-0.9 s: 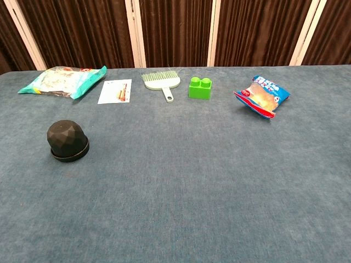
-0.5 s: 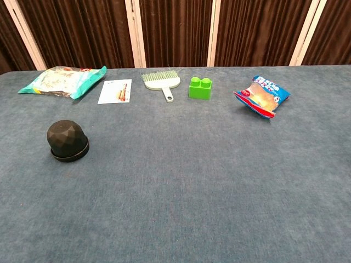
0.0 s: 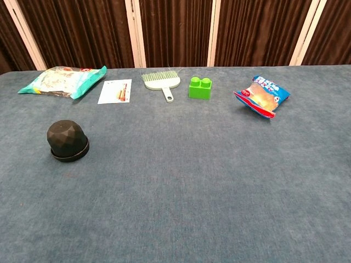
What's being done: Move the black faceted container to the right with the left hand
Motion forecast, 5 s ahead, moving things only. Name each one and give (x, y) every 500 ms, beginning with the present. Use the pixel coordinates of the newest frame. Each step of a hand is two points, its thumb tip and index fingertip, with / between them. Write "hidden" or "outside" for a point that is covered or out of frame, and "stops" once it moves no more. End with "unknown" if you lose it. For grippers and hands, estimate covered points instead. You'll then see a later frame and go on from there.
black faceted dice cup: (67, 139) (67, 139) (67, 139) (67, 139) (67, 139) (67, 140) (70, 138) (79, 114) (98, 75) (100, 120) (121, 15)
round black dice tray: (70, 149) (70, 149) (70, 149) (70, 149) (70, 149) (71, 149) (73, 147) (83, 124) (102, 87) (101, 130) (128, 30)
left robot hand with orange fingertips: outside outside (38, 165)/(39, 112) (61, 166)/(59, 117) (68, 164)/(64, 116) (68, 162)/(65, 117) (71, 159)/(68, 115) (81, 136)/(76, 93) (99, 101)/(88, 52) (99, 140)/(95, 101) (128, 50)/(110, 0)

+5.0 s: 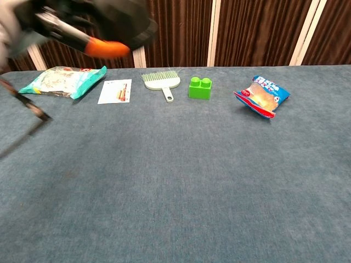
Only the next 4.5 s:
black faceted dice cup: (121, 15) (89, 95) (93, 118) (98, 134) (100, 133) (100, 133) (109, 121) (135, 129) (147, 141) (148, 141)
round black dice tray: (128, 30) (92, 106) (95, 128) (100, 143) (101, 142) stops
left robot hand with orange fingertips: (128, 50)/(110, 0) (90, 117)/(83, 75) (93, 139)/(91, 99) (98, 153)/(100, 116) (100, 150)/(105, 113) (104, 142)/(106, 107) (114, 129)/(115, 95) (140, 139)/(143, 103) (147, 146)/(152, 106) (134, 134)/(140, 75)

